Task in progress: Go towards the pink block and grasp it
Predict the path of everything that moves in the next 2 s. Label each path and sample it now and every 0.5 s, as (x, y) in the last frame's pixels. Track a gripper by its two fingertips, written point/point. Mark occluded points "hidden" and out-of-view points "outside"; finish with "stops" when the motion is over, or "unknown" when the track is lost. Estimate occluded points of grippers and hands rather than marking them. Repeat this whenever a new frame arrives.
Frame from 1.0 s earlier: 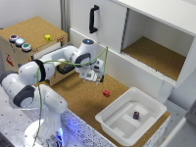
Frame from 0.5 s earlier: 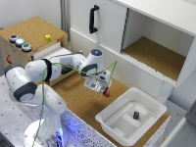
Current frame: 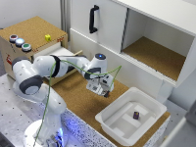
gripper: (105, 92)/(95, 87) (105, 93)/(96, 88) (107, 91)/(97, 87) (110, 90)/(101, 87) (111, 92)/(102, 88)

